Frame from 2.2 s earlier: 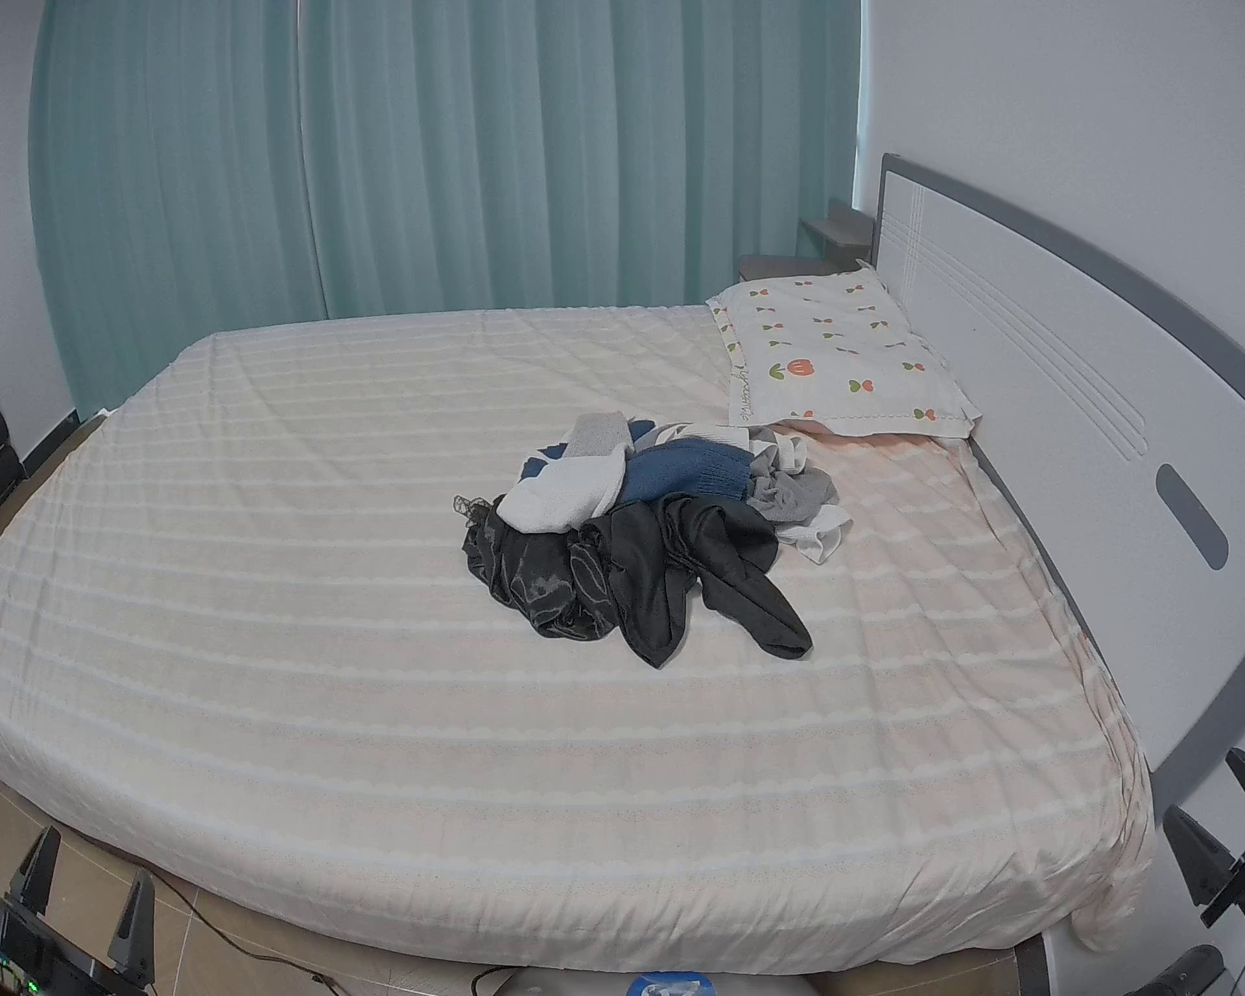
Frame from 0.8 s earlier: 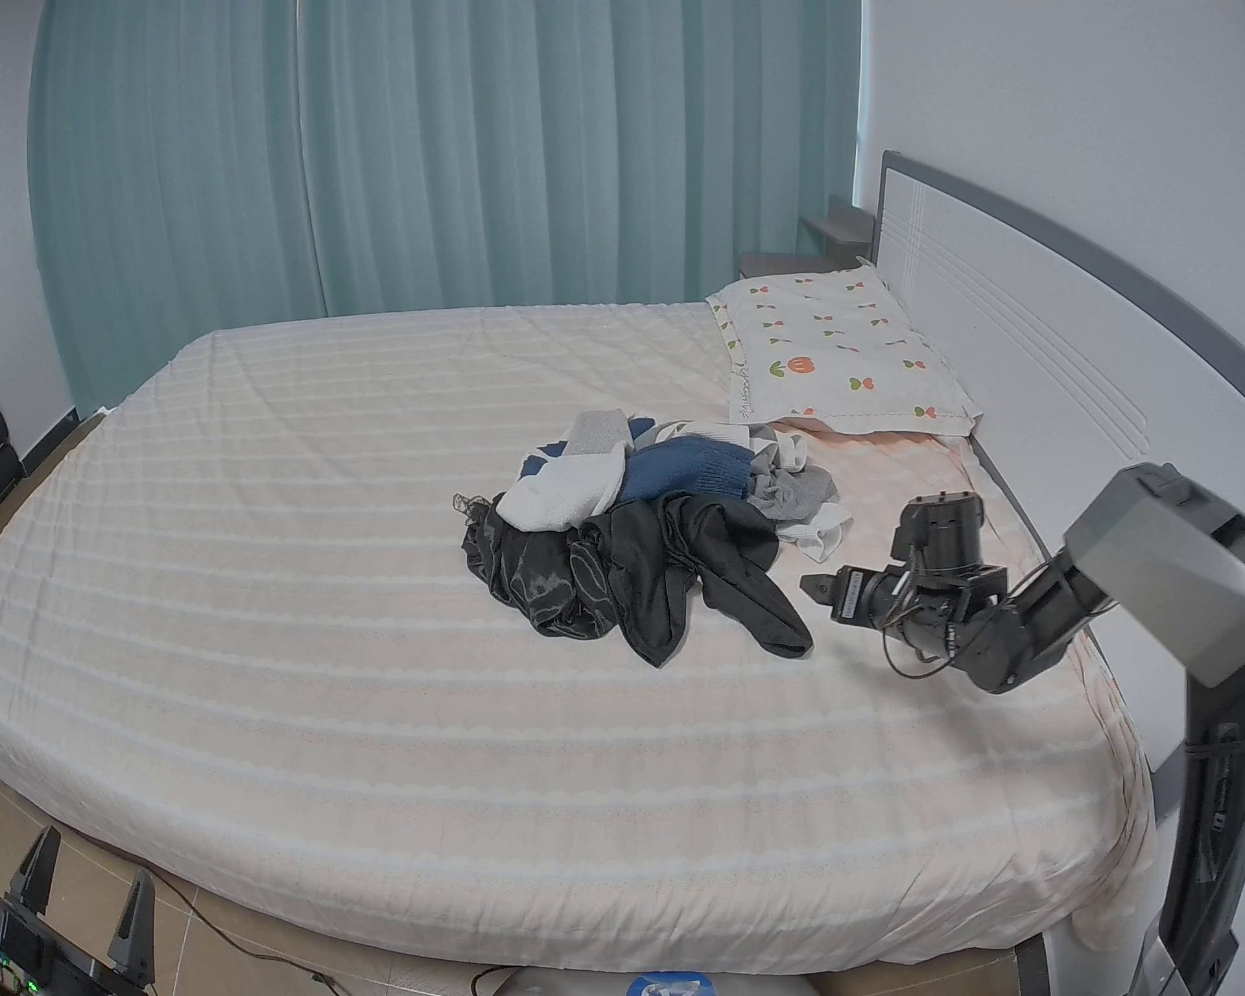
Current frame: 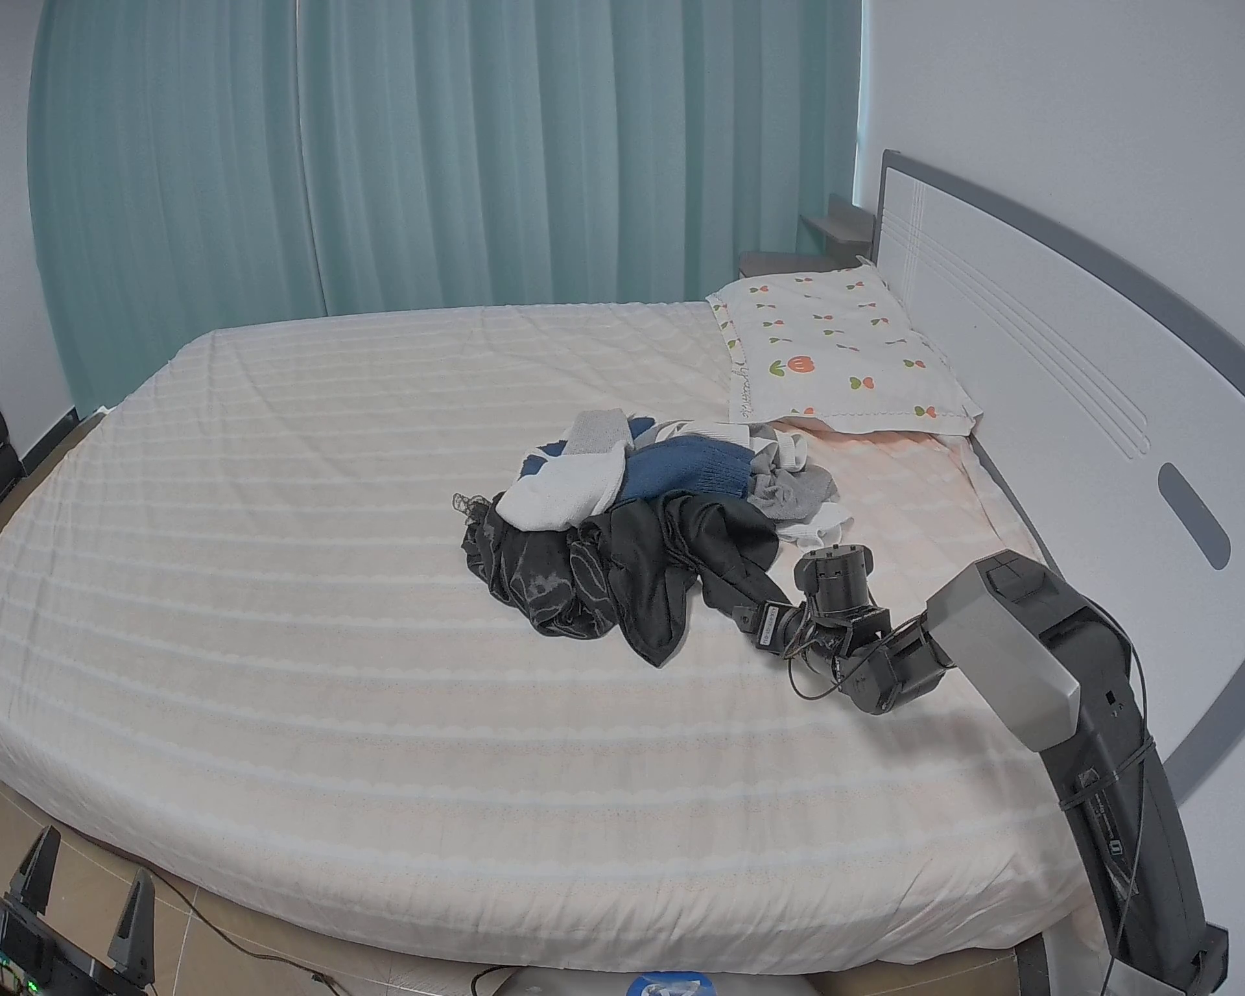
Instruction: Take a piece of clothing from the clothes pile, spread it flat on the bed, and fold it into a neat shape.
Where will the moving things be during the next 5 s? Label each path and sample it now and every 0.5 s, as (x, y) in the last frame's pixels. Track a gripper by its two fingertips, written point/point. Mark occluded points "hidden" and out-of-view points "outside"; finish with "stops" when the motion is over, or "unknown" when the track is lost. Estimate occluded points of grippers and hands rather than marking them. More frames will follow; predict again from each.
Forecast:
black T-shirt: (691, 566) (693, 566) (718, 591) (755, 633) (767, 651) (773, 662) (778, 672) (779, 673) (779, 672) (776, 665) (745, 646)
robot's left gripper: (55, 830)/(143, 873) (55, 830)/(143, 873) (56, 829)/(144, 874) (5, 735)/(83, 779) (125, 627)/(213, 641) (358, 580)/(457, 573) (557, 585)/(645, 563) (638, 639)/(714, 614) (635, 640)/(698, 618) (637, 625)/(642, 623) (599, 622)/(604, 620)
robot's right gripper: (743, 602)/(812, 617) (784, 615)/(789, 616) (824, 669)/(829, 671) (875, 763)/(879, 765) (879, 775)/(883, 777) (881, 798)/(885, 800) (881, 808)/(886, 810) (886, 802)/(890, 804) (887, 802)/(891, 804) (886, 788)/(890, 790) (882, 720)/(886, 722)

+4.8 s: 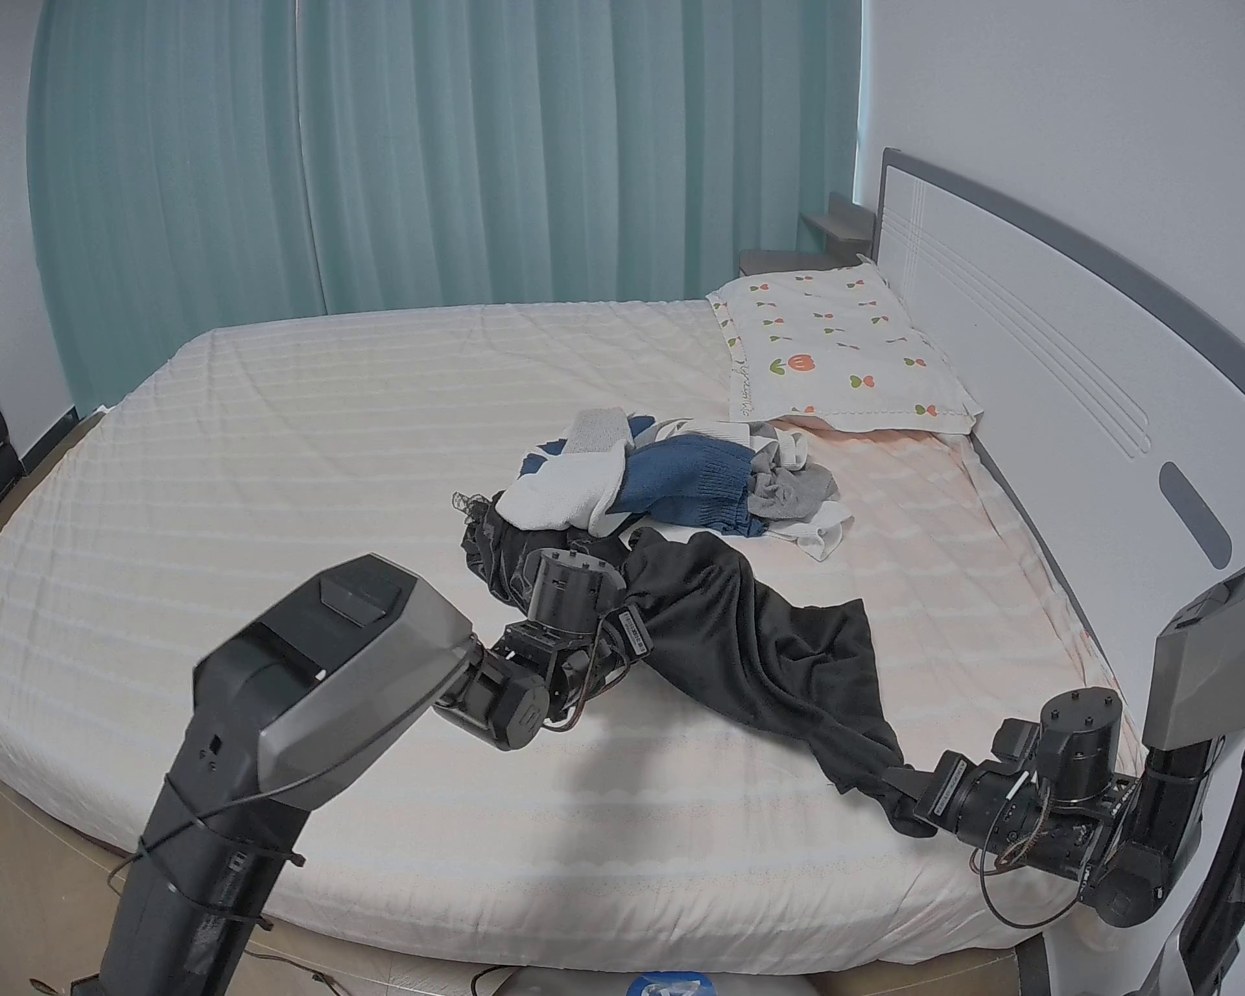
black T-shirt: (774, 661) (700, 622) (677, 654) (674, 661) (675, 659) (683, 650) (691, 645) (694, 644) (700, 654) (698, 664) (684, 672)
robot's left gripper: (618, 628)/(622, 626) (561, 583)/(566, 580) (522, 608)/(527, 603) (542, 631)/(545, 626) (541, 645)/(544, 640) (541, 645)/(545, 639) (531, 632)/(534, 627) (524, 628)/(528, 623) (518, 621)/(521, 616) (513, 617)/(516, 612) (493, 598)/(496, 592)
robot's right gripper: (890, 769)/(894, 771) (850, 572)/(854, 574) (809, 567)/(813, 569) (788, 635)/(793, 637) (807, 637)/(812, 640) (810, 633)/(814, 635) (810, 635)/(814, 637) (810, 635)/(815, 637) (805, 633)/(809, 636) (761, 616)/(766, 618) (727, 613)/(732, 614)

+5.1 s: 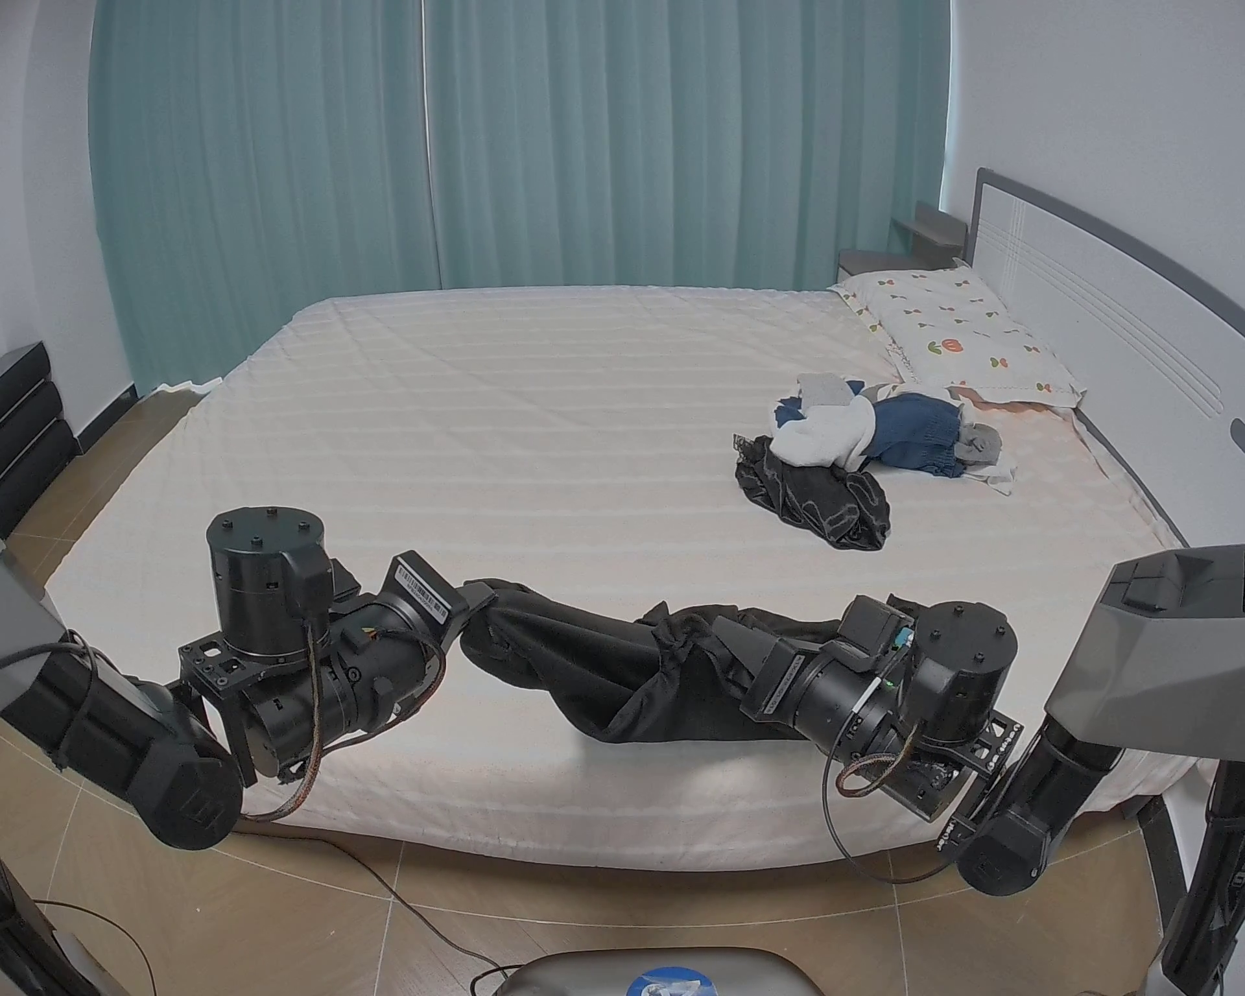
black T-shirt: (681, 673) (671, 695) (677, 724) (680, 722) (686, 712) (695, 695) (706, 678) (721, 660) (736, 642) (692, 600) (658, 611)
robot's left gripper: (487, 598)/(490, 592) (477, 600)/(480, 595) (478, 600)/(481, 594) (476, 599)/(479, 594) (472, 596)/(475, 591) (472, 600)/(474, 594) (465, 613)/(468, 608) (452, 761)/(456, 757) (363, 616)/(367, 609) (348, 454)/(351, 445) (389, 453)/(391, 447)
robot's right gripper: (725, 615)/(730, 616) (726, 616)/(731, 617) (732, 616)/(738, 617) (739, 611)/(744, 613) (740, 601)/(745, 603) (742, 576)/(747, 577) (770, 632)/(775, 632) (829, 664)/(832, 663) (1017, 447)/(1014, 451) (992, 190)/(992, 198) (889, 289)/(892, 294)

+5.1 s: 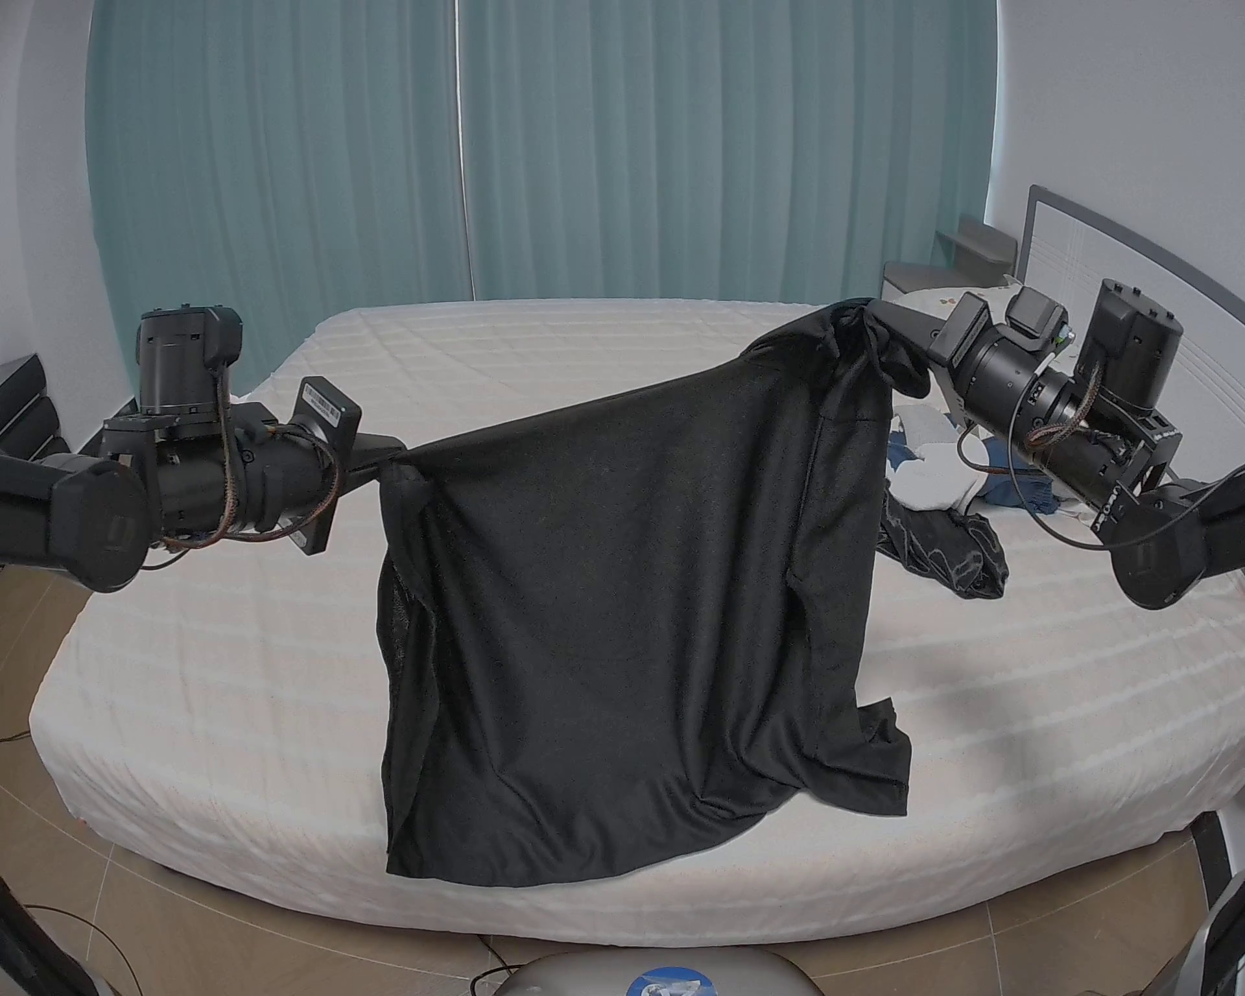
black T-shirt: (652, 613) (652, 656) (638, 720) (634, 744) (634, 738) (633, 725) (631, 712) (630, 704) stops
robot's left gripper: (399, 454)/(401, 448) (446, 462)/(448, 457) (470, 505)/(472, 500) (454, 579)/(484, 502) (418, 712)/(465, 641) (406, 735)/(453, 664) stops
robot's right gripper: (882, 301)/(884, 306) (854, 372)/(857, 376) (802, 439)/(847, 474) (811, 543)/(868, 576) (838, 658)/(902, 683) (813, 721)/(887, 725) (820, 719)/(864, 716) (900, 679)/(904, 679) (821, 706)/(892, 707) (806, 748)/(874, 736) (870, 709)/(874, 708)

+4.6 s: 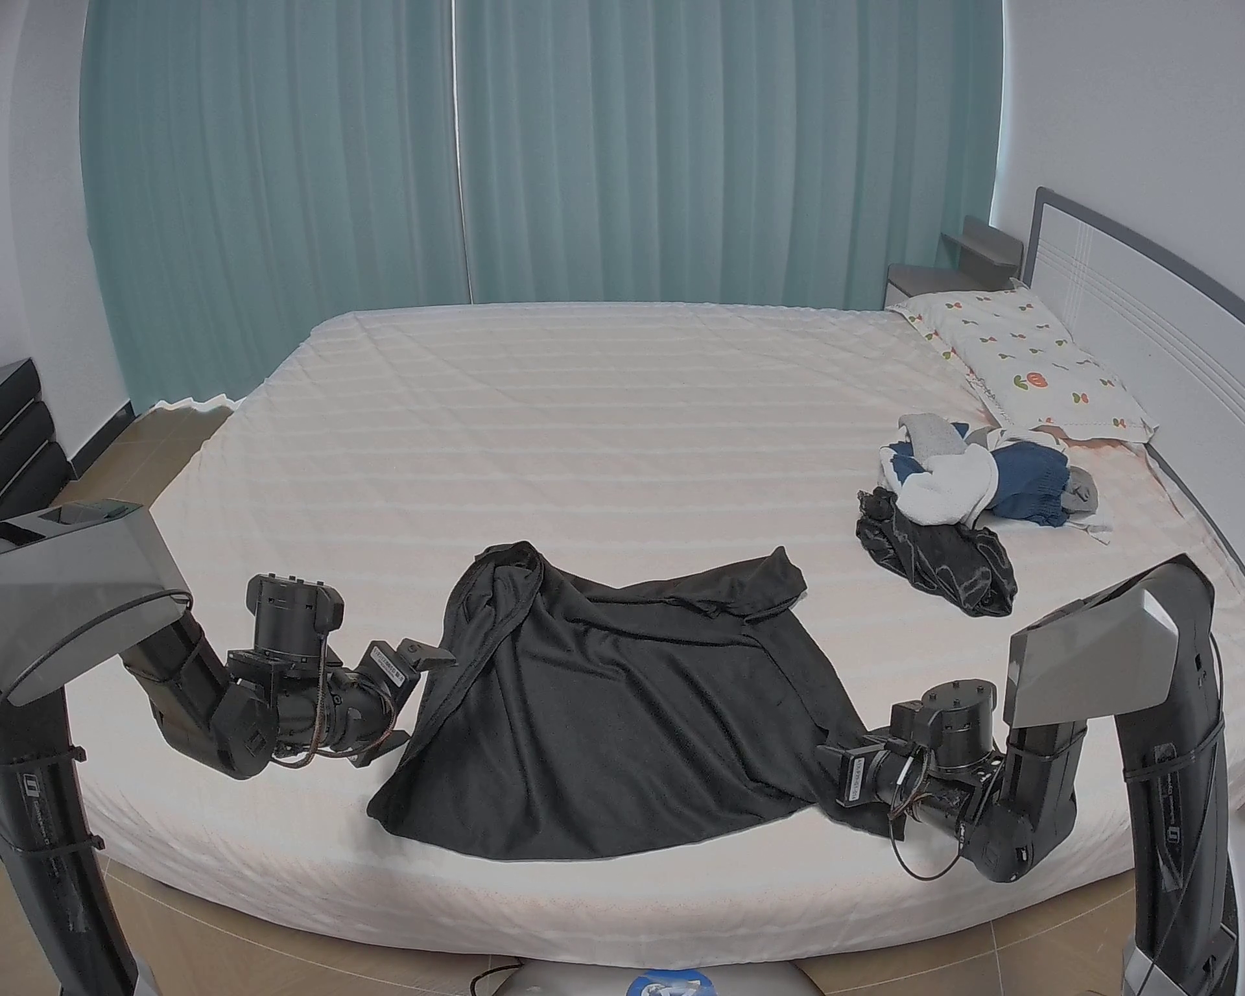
black T-shirt: (630, 704) (639, 703) (648, 702) stops
robot's left gripper: (409, 732)/(453, 660) (409, 733)/(453, 661) (409, 734)/(453, 663) (409, 731)/(454, 660) (408, 703)/(453, 634) (411, 665)/(464, 606) (435, 614)/(492, 558) (481, 629)/(539, 578) (466, 625)/(534, 588) (465, 624)/(538, 599) (445, 632)/(519, 618)
robot's right gripper: (823, 741)/(868, 734) (888, 696)/(892, 696) (945, 674)/(949, 675) (960, 661)/(962, 663) (954, 657)/(957, 659) (942, 666)/(944, 668) (935, 677)/(937, 679) stops

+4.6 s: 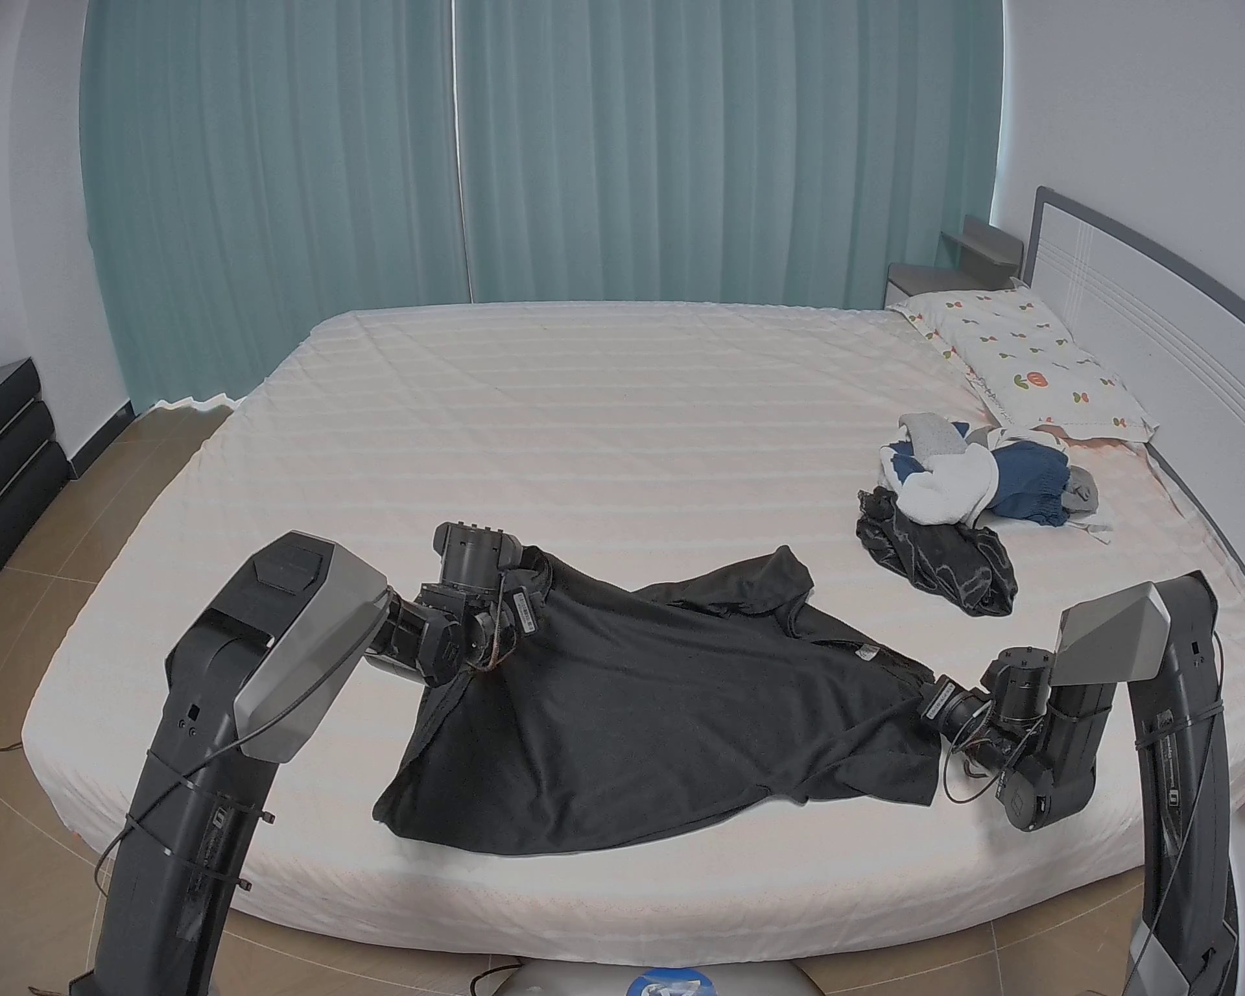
robot's left gripper: (465, 626)/(539, 603) (436, 630)/(509, 615) (363, 614)/(429, 587) (306, 602)/(366, 570) (330, 603)/(381, 557) (378, 590)/(418, 533) (385, 597)/(424, 542) (407, 577)/(409, 574) (385, 559)/(387, 556) (361, 594)/(392, 544) (363, 644)/(401, 580)
robot's right gripper: (926, 682)/(929, 684) (927, 682)/(930, 684) (927, 682)/(930, 684) (928, 682)/(930, 684) (927, 681)/(930, 683) (926, 681)/(929, 683) (924, 682)/(927, 684) (924, 679)/(927, 681) (935, 676)/(937, 678) (923, 673)/(948, 691) (919, 640)/(968, 676)

